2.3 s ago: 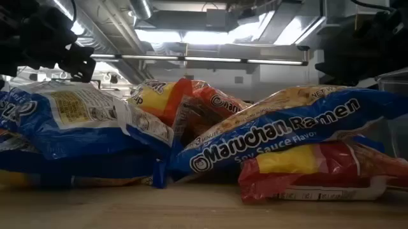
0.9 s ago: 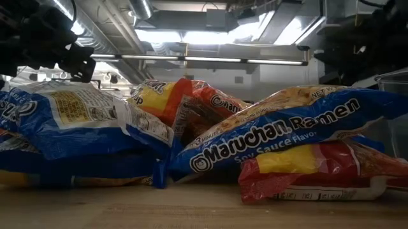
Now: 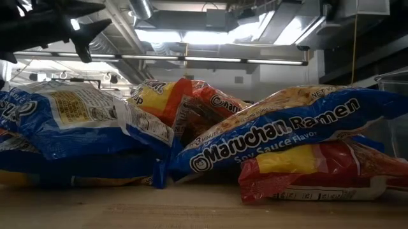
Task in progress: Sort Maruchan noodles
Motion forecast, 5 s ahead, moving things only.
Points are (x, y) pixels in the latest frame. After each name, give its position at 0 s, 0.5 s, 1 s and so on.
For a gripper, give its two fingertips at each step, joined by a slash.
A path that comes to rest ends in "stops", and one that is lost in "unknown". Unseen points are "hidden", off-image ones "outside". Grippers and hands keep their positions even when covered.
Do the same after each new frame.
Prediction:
orange ramen packet: (218, 113) (218, 113) (218, 113) (217, 111) (215, 109) (214, 107) (267, 66) (320, 25) hidden hidden hidden
blue soy sauce ramen packet: (284, 130) (284, 130) (284, 130) (280, 129) (276, 127) (273, 125) stops
robot's left gripper: (111, 20)/(106, 7) (108, 13)/(103, 0) (106, 11)/outside (105, 5)/outside (107, 8)/outside (108, 12)/outside (109, 13)/outside (111, 18)/(106, 5) (113, 27)/(110, 15) (115, 36)/(113, 24) (114, 36)/(113, 25)
robot's right gripper: outside (230, 34)/(235, 48) (224, 72)/(231, 83) (247, 99)/(264, 119) (230, 105)/(245, 132) (237, 123)/(241, 134) (233, 89)/(233, 89) (292, 1)/(292, 1) outside outside outside

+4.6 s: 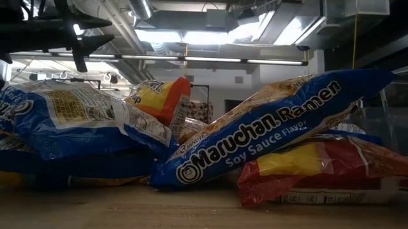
blue and white ramen packet: (330, 145) (330, 145) (330, 145) (330, 145) (330, 145) (330, 145) (330, 145) (329, 146) (323, 148) (312, 137) (286, 96)
robot's left gripper: (114, 36)/(113, 24) (114, 36)/(113, 25) (115, 40)/(113, 29) (115, 46)/(115, 35) (115, 47)/(115, 36) (116, 45)/(115, 34) (116, 48)/(115, 36) stops
robot's right gripper: outside outside outside outside outside outside/(285, 4) (297, 80)/(290, 90) (307, 122)/(301, 132) (303, 140)/(300, 149) (293, 139)/(293, 139) (273, 81)/(273, 81)

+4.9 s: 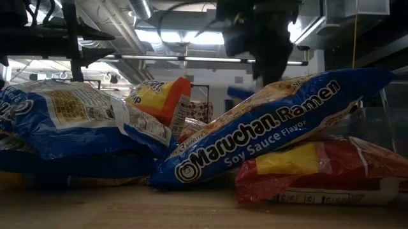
blue and white ramen packet: (273, 103) (340, 69) (347, 90) (355, 112) (362, 134) stops
orange and yellow ramen packet: (157, 109) (157, 109) (157, 109) (157, 109) (157, 109) (157, 109) (157, 109) (152, 107) (149, 107) (179, 123) (179, 123)
red ramen packet: (199, 135) (199, 135) (199, 135) (199, 135) (199, 135) (199, 135) (199, 135) (201, 133) (203, 120) (205, 83) (260, 71)
robot's right gripper: (268, 93)/(268, 93) (331, 60)/(331, 60) (357, 104)/(357, 104) (362, 102)/(350, 106) (259, 33)/(260, 49) (224, 69)/(229, 82) (198, 113)/(214, 123) (184, 132)/(200, 141) (193, 129)/(194, 130) (208, 81)/(208, 81) (262, 67)/(262, 67)

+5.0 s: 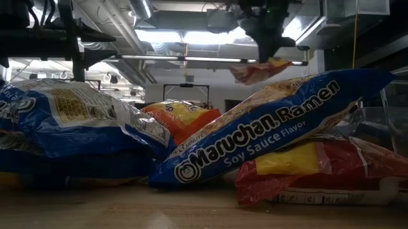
red ramen packet: hidden hidden hidden hidden hidden hidden hidden hidden hidden (217, 118) (244, 84)
robot's left gripper: (117, 52)/(116, 40) (116, 54)/(116, 43) (115, 56)/(116, 46) (114, 58)/(115, 48) stops
robot's right gripper: (262, 67)/(262, 67) (303, 97)/(303, 97) (312, 109)/(312, 109) (313, 112)/(315, 113) (286, 92)/(296, 95) (238, 85)/(246, 91) (209, 123)/(228, 129) (213, 141)/(234, 141) (220, 139)/(227, 140) (215, 113)/(216, 113) (247, 79)/(247, 79)

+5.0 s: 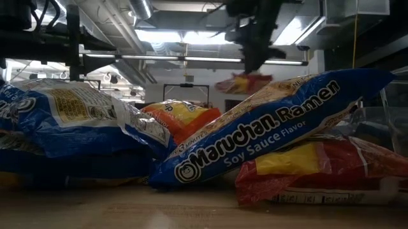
orange and yellow ramen packet: (179, 123) (179, 123) (179, 123) (179, 123) (179, 123) (179, 123) (179, 123) (179, 121) (181, 125) (184, 130) (185, 132)
red ramen packet: hidden hidden hidden hidden hidden hidden hidden hidden hidden (232, 107) (235, 99)
robot's right gripper: (247, 79)/(247, 79) (282, 87)/(282, 87) (284, 114)/(284, 114) (282, 116)/(285, 116) (248, 88)/(260, 95) (210, 88)/(222, 101) (200, 139)/(219, 153) (209, 147)/(211, 148) (215, 127)/(215, 127) (229, 94)/(229, 94) (235, 84)/(235, 84)

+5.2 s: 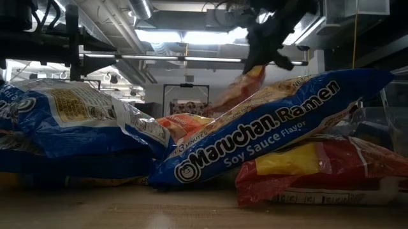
robot's right gripper: (244, 74)/(244, 74) (283, 68)/(283, 68) (299, 98)/(299, 98) (307, 104)/(307, 104) (313, 109)/(317, 110) (295, 97)/(303, 99) (226, 78)/(231, 87) (204, 95)/(224, 124) (168, 112)/(196, 147) (176, 140)/(192, 157) (187, 121)/(189, 123)

